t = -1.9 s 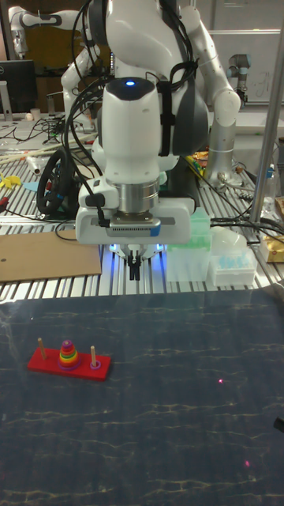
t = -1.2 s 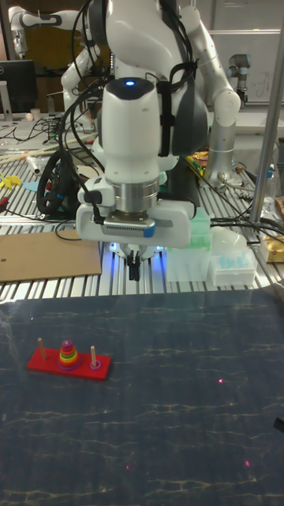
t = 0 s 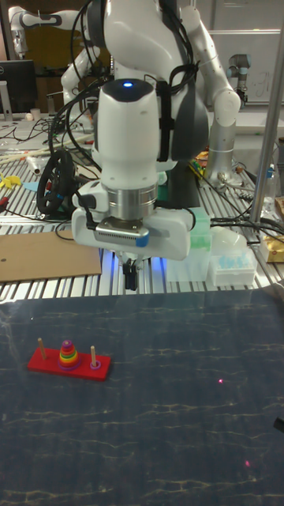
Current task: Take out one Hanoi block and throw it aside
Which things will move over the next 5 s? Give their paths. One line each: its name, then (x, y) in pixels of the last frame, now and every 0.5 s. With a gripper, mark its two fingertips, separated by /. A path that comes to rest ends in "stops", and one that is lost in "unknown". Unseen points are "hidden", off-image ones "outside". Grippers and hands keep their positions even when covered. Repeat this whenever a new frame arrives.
robot gripper: (128, 289)/(134, 289) (126, 291)/(132, 291) (125, 293)/(131, 293) (125, 292)/(131, 294) (119, 298)/(124, 299) (107, 307)/(112, 308) (95, 316)/(100, 317) (84, 321)/(89, 323) (79, 325)/(84, 326) (76, 327)/(81, 329) (73, 330)/(79, 332)

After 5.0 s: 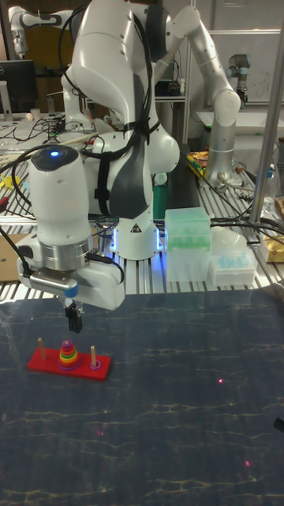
robot gripper: (73, 330)/(79, 332) (73, 329)/(79, 331) (70, 328)/(76, 330) (68, 327)/(73, 328) (66, 327)/(71, 329) (64, 331)/(70, 332) (63, 334)/(69, 336) (62, 337)/(68, 339) (62, 339)/(68, 341) stops

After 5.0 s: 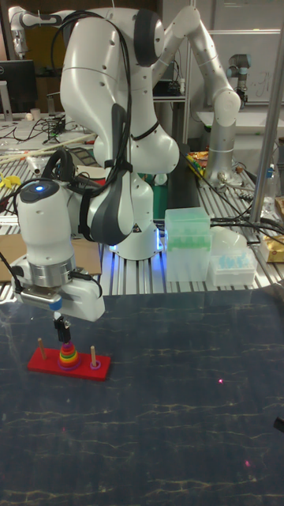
robot gripper: (62, 341)/(67, 342) (61, 340)/(68, 342) (58, 339)/(71, 343) (52, 337)/(77, 345) (47, 336)/(82, 346) (47, 338)/(82, 348) (47, 339)/(82, 350) (50, 340)/(79, 349) (52, 341)/(76, 348) (56, 342)/(72, 346) (60, 342)/(69, 345)

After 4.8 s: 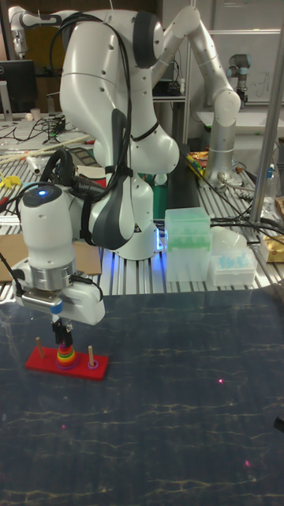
small purple Hanoi ring: (64, 344) (65, 342) (65, 341) (67, 339) (136, 393) (168, 363) (190, 312) (190, 327) (191, 336) stops
robot gripper: (59, 343)/(69, 346) (60, 341)/(70, 344) (60, 339)/(70, 342) (63, 337)/(73, 340) (74, 334)/(82, 336) (77, 334)/(84, 336) (79, 334)/(84, 336) (80, 334)/(85, 336) (81, 333)/(86, 335) (83, 332)/(88, 334) (86, 331)/(91, 332)

